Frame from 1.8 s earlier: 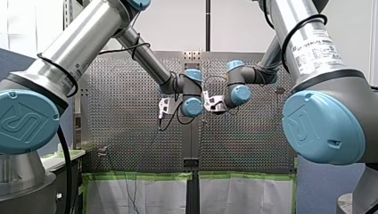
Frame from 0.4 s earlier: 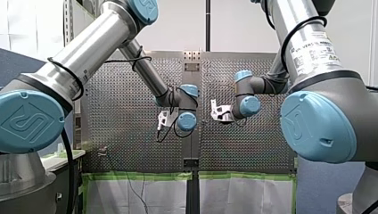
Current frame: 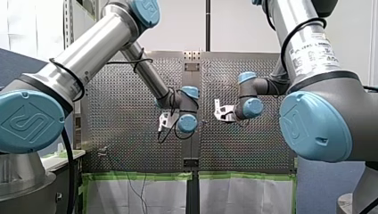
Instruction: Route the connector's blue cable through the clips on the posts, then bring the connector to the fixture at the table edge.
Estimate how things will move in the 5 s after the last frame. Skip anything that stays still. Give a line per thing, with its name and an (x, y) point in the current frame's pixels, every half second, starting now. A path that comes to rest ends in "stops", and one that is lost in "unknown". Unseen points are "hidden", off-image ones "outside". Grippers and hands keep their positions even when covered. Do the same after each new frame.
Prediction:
blue cable with connector: (149, 157) (151, 156) (151, 155) (151, 154) (152, 153) (151, 151) (152, 149) (153, 148) (156, 144) (157, 143) (158, 142)
robot's left gripper: (185, 124) (187, 123) (188, 122) (189, 122) (192, 126) (193, 126) (193, 123) (192, 122) (193, 125) (190, 124) (189, 123)
robot's right gripper: (225, 117) (230, 122) (232, 119) (234, 119) (237, 121) (238, 122) (238, 121) stops

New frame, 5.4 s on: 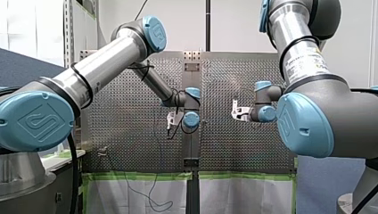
blue cable with connector: (158, 141) (159, 142) (159, 142) (159, 142) (158, 142) (157, 142) (154, 144) (150, 145) stops
robot's left gripper: (190, 120) (190, 120) (190, 120) (190, 120) (190, 122) (191, 123) (189, 124) (196, 114) (197, 122) (199, 124) (200, 122)

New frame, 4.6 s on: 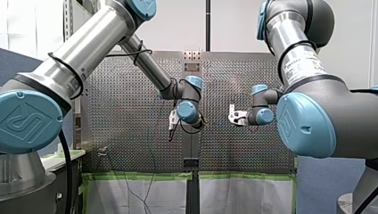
blue cable with connector: (149, 146) (149, 146) (149, 146) (149, 145) (150, 143) (150, 140) (150, 138) (149, 138) (149, 137) (151, 136) (158, 132)
robot's left gripper: (199, 123) (200, 122) (200, 122) (198, 121) (191, 110) (183, 100) (178, 94) (170, 94) (168, 100) stops
robot's right gripper: (235, 121) (235, 120) (235, 121) (235, 120) (235, 121) (234, 120) (234, 120) (234, 120) (234, 120) (239, 114) (247, 101)

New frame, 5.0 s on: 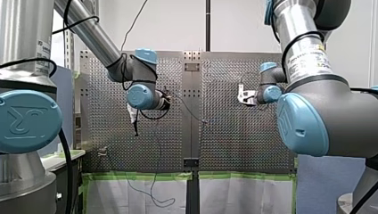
blue cable with connector: (158, 132) (162, 129) (166, 126) (169, 125) (171, 125) (172, 124) stops
robot's left gripper: (166, 103) (165, 104) (165, 104) (165, 104) (165, 104) (163, 105) (161, 105) (161, 106) (160, 106) stops
robot's right gripper: (247, 101) (258, 93) (271, 84) (271, 87) (280, 92) (292, 91) (291, 90) (286, 88) (285, 90) (283, 93) (281, 92)

